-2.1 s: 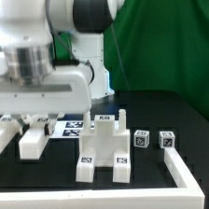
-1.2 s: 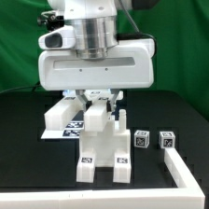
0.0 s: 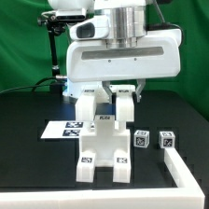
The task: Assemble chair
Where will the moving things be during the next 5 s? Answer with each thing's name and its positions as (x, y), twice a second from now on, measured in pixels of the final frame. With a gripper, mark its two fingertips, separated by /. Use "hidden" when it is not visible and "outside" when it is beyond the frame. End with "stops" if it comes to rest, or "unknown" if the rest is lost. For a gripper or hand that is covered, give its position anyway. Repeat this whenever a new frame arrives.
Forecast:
white chair backrest: (105, 98) (95, 106) (85, 115) (80, 121) (80, 126) stops
white chair seat: (104, 149) (95, 151) (86, 154) (82, 155) stops
gripper: (117, 103)/(132, 102) (113, 114)/(128, 113) (102, 121)/(117, 120) (95, 124)/(111, 123) (86, 125)/(120, 122) (83, 124)/(119, 122) (93, 108)/(129, 106) (131, 88)/(165, 85) (133, 90)/(167, 88) (151, 113)/(182, 113) (156, 117)/(187, 117)

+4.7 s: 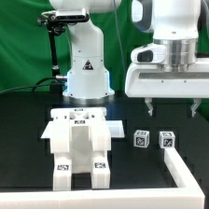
white cube nut with markers: (167, 140) (167, 140) (167, 140) (168, 140) (168, 135) (150, 109) (133, 83) (116, 82) (100, 99) (98, 104) (99, 105)
gripper: (157, 116)/(188, 116) (156, 122)/(186, 122) (160, 135)/(189, 135) (164, 138)/(181, 139) (166, 138)/(179, 139) (149, 109)/(162, 108) (125, 81)/(140, 80) (108, 78)/(124, 77) (86, 100)/(102, 99) (87, 103)/(103, 102) (88, 105)/(104, 104)

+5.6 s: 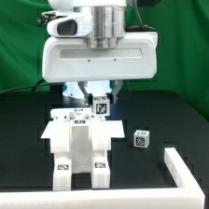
white cube nut with markers: (101, 106) (99, 109) (98, 111) (98, 112) (98, 112) (98, 112) (98, 112) (97, 112) (98, 112) stops
gripper: (92, 104)/(107, 103) (89, 107)/(104, 107) (90, 109)/(105, 108) (80, 109)/(114, 108) (80, 109)/(114, 108) (79, 112)/(114, 110) (89, 111)/(104, 111) (89, 111)/(104, 111) (91, 111)/(104, 113) (96, 111)/(105, 114) (87, 109)/(117, 114)

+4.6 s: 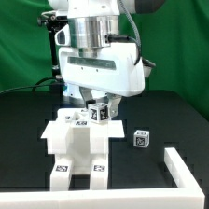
gripper: (92, 110)/(109, 115) (86, 110)/(119, 113) (83, 113)/(118, 111) (88, 114)/(111, 112) (92, 113)/(108, 113) (94, 113)/(105, 115) (88, 114)/(116, 117) (82, 117)/(117, 114) (88, 117)/(114, 113) (94, 116)/(109, 115) (95, 115)/(108, 117)

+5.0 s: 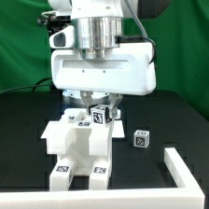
white chair backrest: (84, 128) (85, 128) (86, 128) (87, 128) (88, 128) (88, 128) (90, 129) stops
white chair seat: (83, 158) (84, 158) (85, 158) (86, 158) (87, 158) (87, 158) (89, 158) (89, 158) (89, 158) (86, 159) (84, 159)
white cube nut with markers: (102, 115) (103, 116) (105, 115) (106, 115) (107, 115) (106, 116) (109, 116) (109, 116) (108, 117) (106, 118) (106, 119)
gripper: (95, 115)/(108, 117) (93, 115)/(112, 118) (89, 117)/(125, 116) (89, 120)/(122, 116) (99, 119)/(113, 118) (99, 119)/(113, 120) (101, 118)/(118, 121) (97, 116)/(132, 116) (86, 120)/(116, 113) (91, 119)/(109, 115) (100, 117)/(100, 117)

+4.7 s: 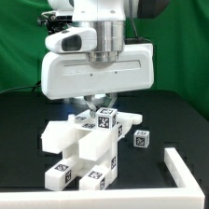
gripper: (98, 117)/(102, 117) (100, 117)/(100, 117) (94, 105)/(106, 103) (91, 109)/(128, 106) (87, 111)/(125, 107) (81, 116)/(117, 111) (80, 117)/(117, 112) (80, 118)/(117, 115) (89, 117)/(125, 116) (96, 117)/(116, 118) (100, 116)/(112, 118)

